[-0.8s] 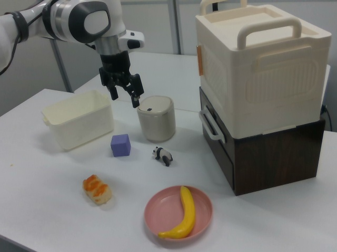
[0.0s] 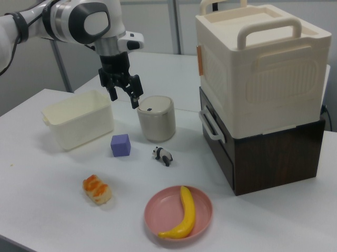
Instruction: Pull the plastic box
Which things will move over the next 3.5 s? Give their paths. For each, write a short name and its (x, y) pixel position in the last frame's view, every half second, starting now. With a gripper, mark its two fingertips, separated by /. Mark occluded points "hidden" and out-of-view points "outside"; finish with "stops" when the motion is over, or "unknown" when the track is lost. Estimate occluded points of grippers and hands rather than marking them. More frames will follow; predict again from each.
white plastic box: (80, 119) (80, 119) (80, 119) (80, 119) (80, 120) (81, 122) (82, 124) (83, 125)
gripper: (136, 107)/(116, 100) (131, 105)/(111, 97) (109, 92)/(86, 92) (91, 94)/(69, 100) (91, 109)/(70, 116) (88, 118)/(65, 124) (90, 121)/(66, 126) (99, 91)/(75, 94)

